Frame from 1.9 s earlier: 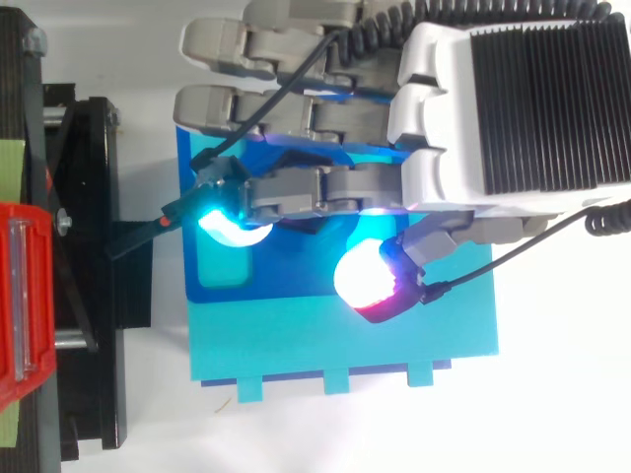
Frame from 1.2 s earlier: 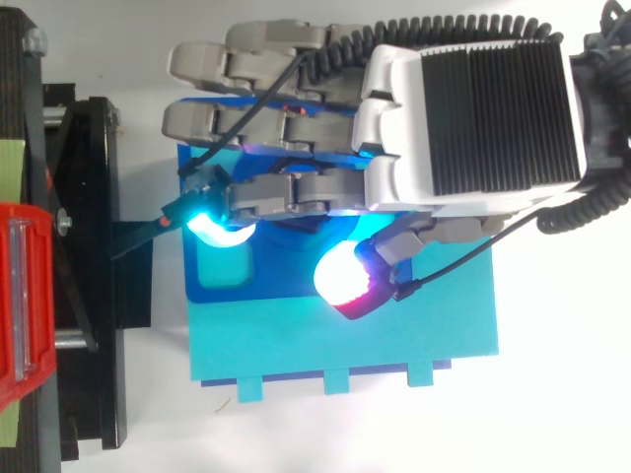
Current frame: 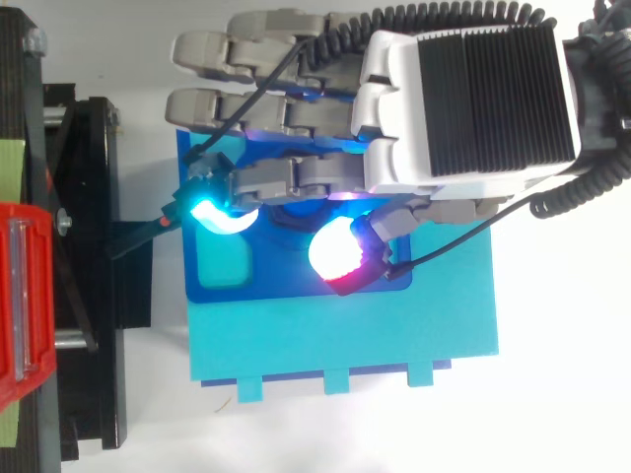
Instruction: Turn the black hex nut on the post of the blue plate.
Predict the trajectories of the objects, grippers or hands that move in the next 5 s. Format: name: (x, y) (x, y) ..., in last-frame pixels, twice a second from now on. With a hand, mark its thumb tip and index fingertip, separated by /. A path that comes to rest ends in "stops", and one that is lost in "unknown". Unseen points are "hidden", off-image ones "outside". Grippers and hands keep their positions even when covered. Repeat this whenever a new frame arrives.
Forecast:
five-fingered robot hand: (330, 250)/(226, 216) (332, 245)/(230, 210) (339, 238)/(242, 202) (340, 236)/(246, 196) (355, 255)/(249, 176) (365, 252)/(252, 167) (378, 240)/(264, 152) (396, 234)/(282, 142) (417, 228)/(310, 132) (440, 220)/(334, 122) (454, 224)/(352, 128)

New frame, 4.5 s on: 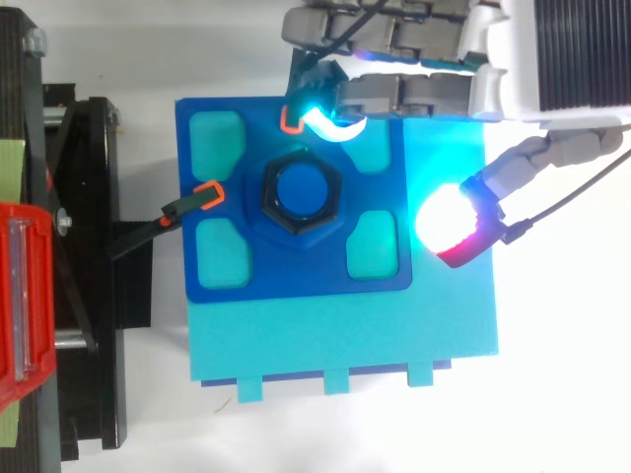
five-fingered robot hand: (440, 220)/(334, 122) (454, 224)/(352, 128) (462, 219)/(356, 128) (409, 229)/(296, 141) (366, 242)/(248, 159) (362, 257)/(250, 184) (351, 254)/(248, 192) (340, 252)/(241, 196) (331, 247)/(235, 195) stops

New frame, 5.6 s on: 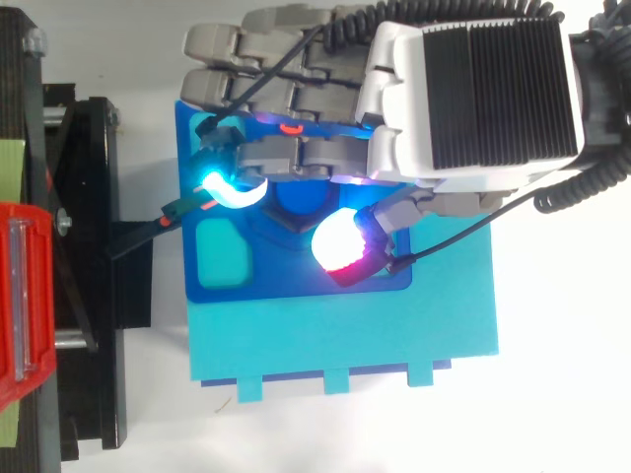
five-fingered robot hand: (333, 240)/(236, 189) (339, 236)/(245, 187) (343, 233)/(247, 183) (351, 244)/(249, 175) (360, 254)/(252, 167) (370, 246)/(259, 157) (386, 235)/(275, 144) (405, 228)/(296, 138) (425, 222)/(319, 131) (448, 217)/(349, 126) (456, 217)/(351, 130)

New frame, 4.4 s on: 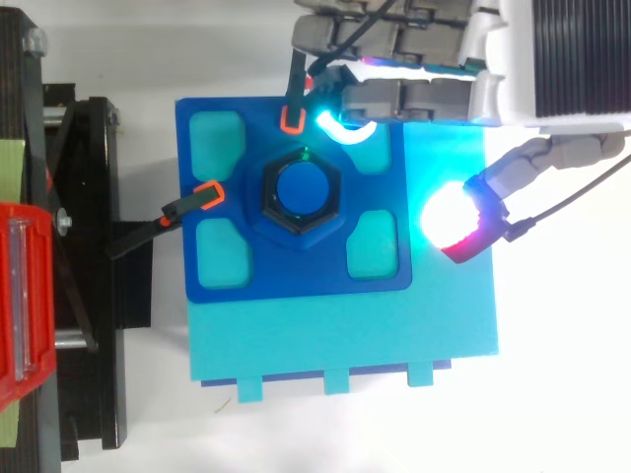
five-fingered robot hand: (445, 216)/(346, 125) (463, 221)/(359, 130) (428, 203)/(319, 129) (365, 264)/(256, 199) (343, 273)/(229, 233) (339, 261)/(229, 226) (336, 250)/(229, 219) (334, 245)/(229, 217) (333, 244)/(230, 217) stops

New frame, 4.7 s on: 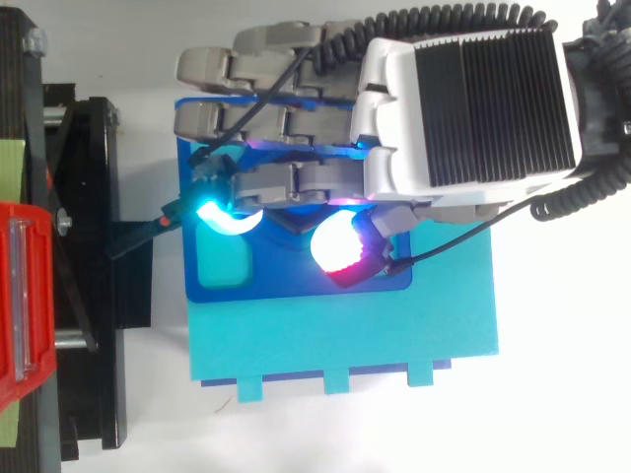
five-fingered robot hand: (331, 242)/(231, 217) (334, 238)/(235, 211) (336, 235)/(240, 206) (339, 231)/(245, 196) (345, 226)/(248, 188) (354, 230)/(249, 184) (362, 239)/(249, 181) (369, 237)/(249, 176) (379, 229)/(254, 168) (393, 222)/(270, 156) (408, 215)/(288, 144)

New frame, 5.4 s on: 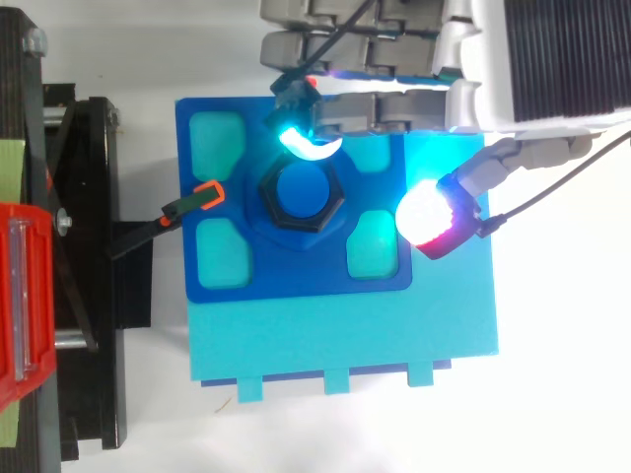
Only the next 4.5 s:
five-fingered robot hand: (418, 214)/(310, 142) (433, 215)/(330, 145) (447, 198)/(336, 142) (386, 232)/(271, 181) (365, 254)/(258, 217) (339, 249)/(241, 214) (336, 242)/(239, 206) (343, 236)/(246, 197) (341, 229)/(247, 194) (349, 240)/(247, 196)

